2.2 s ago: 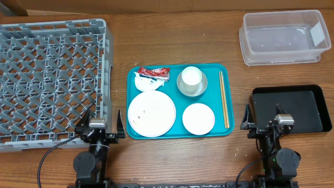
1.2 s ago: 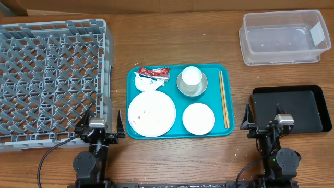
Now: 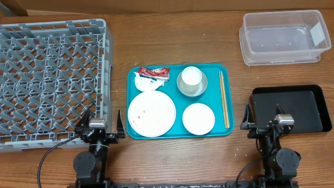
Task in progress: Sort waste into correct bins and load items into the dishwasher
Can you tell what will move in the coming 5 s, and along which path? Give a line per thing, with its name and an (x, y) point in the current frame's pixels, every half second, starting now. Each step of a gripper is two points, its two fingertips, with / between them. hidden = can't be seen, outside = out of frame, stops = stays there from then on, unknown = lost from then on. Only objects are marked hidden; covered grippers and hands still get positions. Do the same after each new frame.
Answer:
robot's left gripper: (89, 110)/(118, 110) (89, 110)/(118, 110) (89, 110)/(118, 110) (89, 110)/(118, 110) (128, 111)/(140, 125) (107, 101)/(123, 109) (113, 74)/(136, 67) (132, 72)/(160, 72) (146, 83)/(161, 84) (150, 84)/(161, 85) (156, 81)/(160, 81)

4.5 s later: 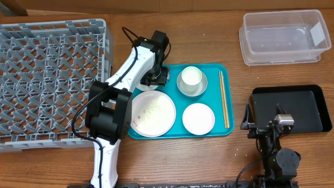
white cup: (192, 78) (192, 78) (192, 78) (192, 78) (192, 78) (192, 78) (192, 78) (192, 78) hidden (113, 35) (66, 53)
robot's left gripper: (150, 84)/(161, 85) (156, 81)/(160, 81) (161, 68)/(186, 67) (197, 73)/(213, 78) (194, 70)/(206, 75) (196, 75)/(207, 80) (198, 82)/(206, 85) (201, 84)/(201, 84) (195, 55)/(195, 55) (106, 25)/(106, 25) (56, 45)/(56, 45)

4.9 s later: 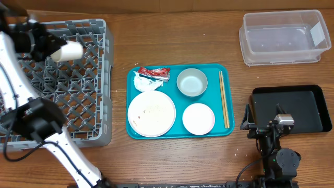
white cup: (68, 51) (56, 60) (56, 59) (59, 58) (60, 59) (53, 63) (50, 70) stops
robot's left gripper: (66, 42)/(66, 42) (38, 59)/(38, 59) (49, 53)/(49, 53) (53, 56)/(53, 56) (53, 59)/(53, 58) (47, 63)/(48, 59) (38, 83)/(42, 64) (32, 66)/(32, 66) (60, 56)/(60, 56) (46, 60)/(46, 60) (53, 62)/(53, 62)

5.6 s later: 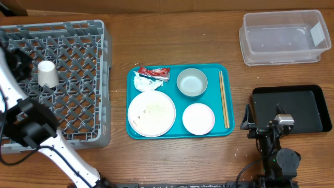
robot's left gripper: (31, 76)/(31, 76) (41, 46)/(41, 46) (30, 49)/(30, 49) (49, 46)/(49, 46) (45, 55)/(45, 55) (42, 68)/(42, 68) (40, 68)/(40, 68) (49, 64)/(49, 64) (45, 68)/(45, 68) (31, 83)/(31, 83) (57, 49)/(62, 37)

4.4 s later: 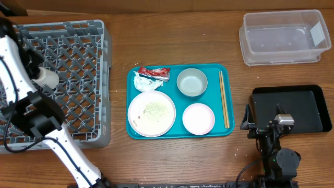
white cup: (45, 77) (45, 77) (45, 77) (45, 77) (45, 77) (44, 78) (45, 73) (45, 68) stops
grey dishwasher rack: (51, 86) (51, 86) (51, 86) (51, 86) (51, 86) (52, 88) (51, 83) (50, 78) stops
robot's left gripper: (36, 79)/(36, 79) (44, 52)/(45, 51) (97, 55)/(115, 48) (92, 66)/(109, 62) (102, 71)/(113, 68) (102, 61)/(103, 60) (103, 62)/(104, 62) (104, 62)/(105, 62) (103, 61)/(106, 61) (104, 45)/(121, 43) (127, 39)/(148, 32)

